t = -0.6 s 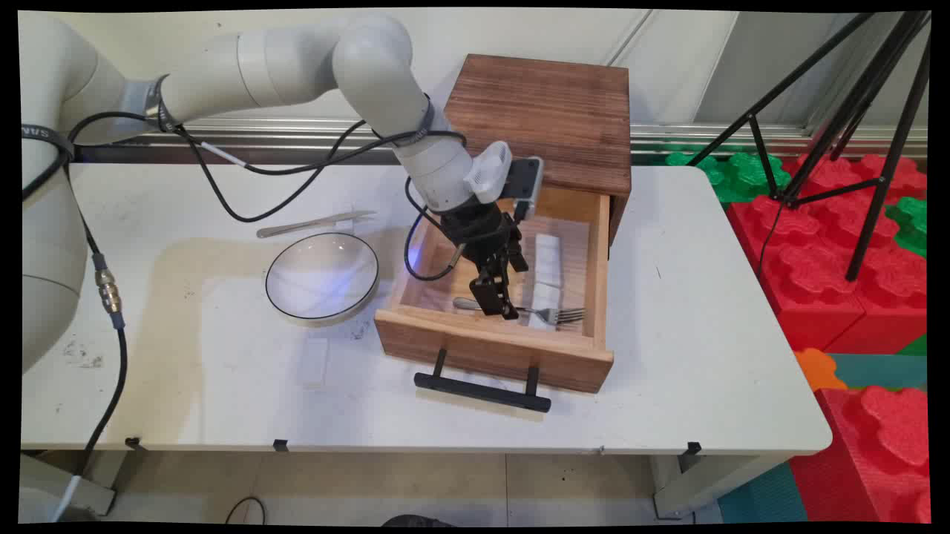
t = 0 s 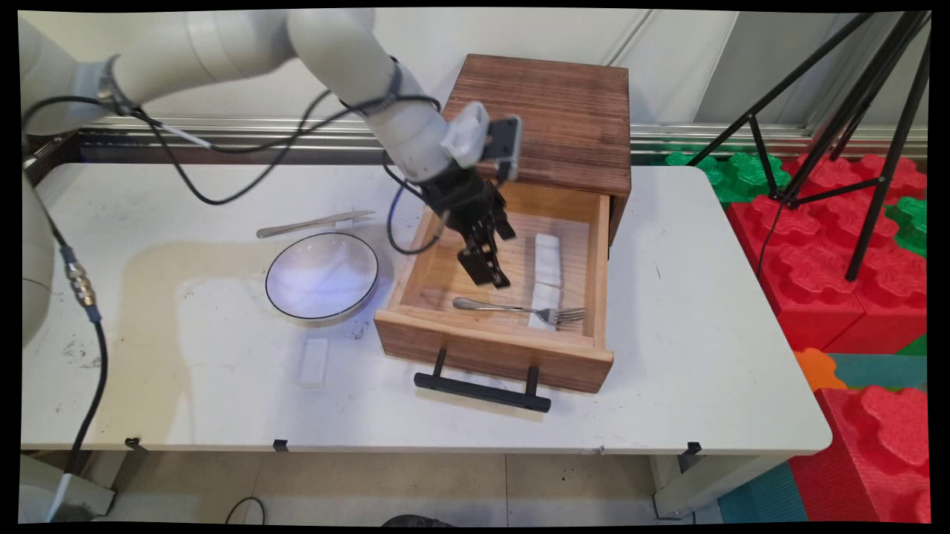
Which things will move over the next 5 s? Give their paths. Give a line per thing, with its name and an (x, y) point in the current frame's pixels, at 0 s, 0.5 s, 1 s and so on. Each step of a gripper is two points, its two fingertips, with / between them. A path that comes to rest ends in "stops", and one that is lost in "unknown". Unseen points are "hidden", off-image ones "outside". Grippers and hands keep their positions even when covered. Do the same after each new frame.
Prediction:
black robot gripper: (500, 285)/(509, 236) (435, 260)/(440, 210) (369, 235)/(370, 185) (320, 214)/(317, 165) (305, 202)/(298, 157) (295, 199)/(286, 157) (296, 214)/(290, 173) (305, 225)/(300, 185) (314, 230)/(310, 193) (318, 229)/(316, 202) (319, 223)/(319, 215)

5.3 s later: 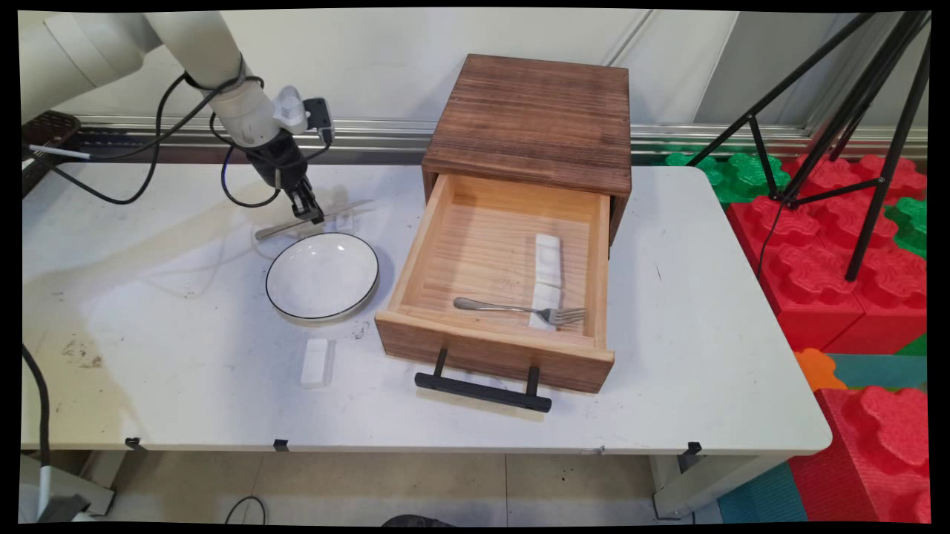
silver table knife: (312, 218) (307, 192) (309, 162) (341, 133) (399, 132) (458, 146) (493, 182) (528, 219) (523, 237) (514, 249) (512, 254)
black robot gripper: (316, 221)/(318, 214) (313, 195)/(314, 188) (315, 166)/(316, 158) (345, 138)/(347, 131) (402, 138)/(403, 131) (461, 152)/(462, 145) (495, 188)/(496, 181) (529, 224)/(531, 217) (523, 243)/(525, 236) (514, 256)/(516, 247) (511, 261)/(513, 252)

